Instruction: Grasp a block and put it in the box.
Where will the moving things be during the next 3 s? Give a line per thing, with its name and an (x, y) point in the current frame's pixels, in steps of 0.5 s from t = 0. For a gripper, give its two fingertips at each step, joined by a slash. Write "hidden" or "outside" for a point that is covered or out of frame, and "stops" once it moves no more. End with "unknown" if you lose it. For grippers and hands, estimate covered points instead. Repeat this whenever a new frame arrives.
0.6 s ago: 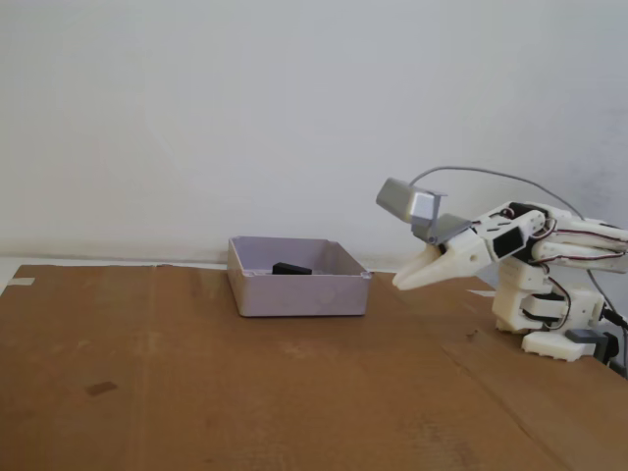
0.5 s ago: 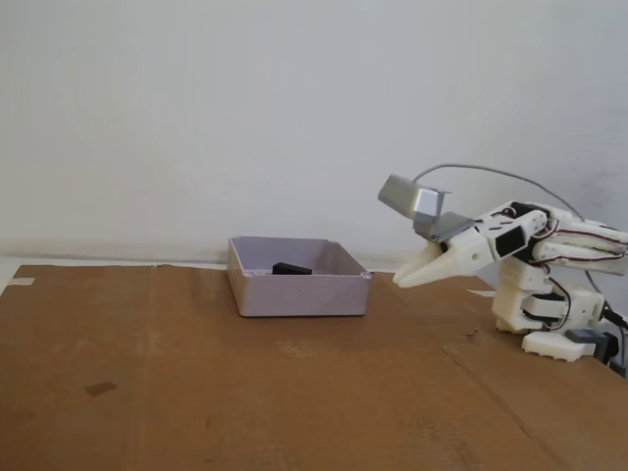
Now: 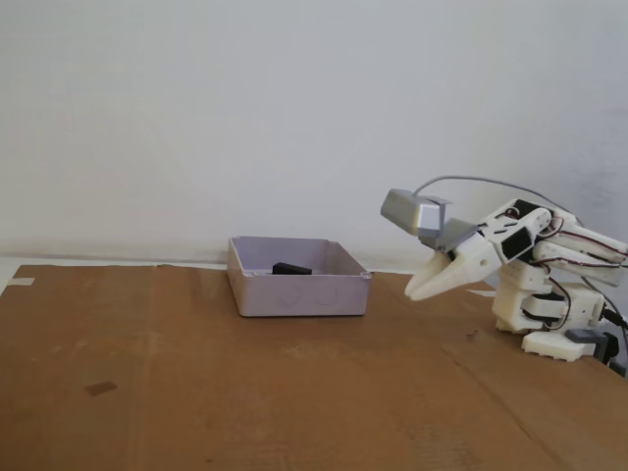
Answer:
gripper: (406, 293)/(403, 288) (429, 323)/(425, 319) (443, 333)/(438, 329) stops

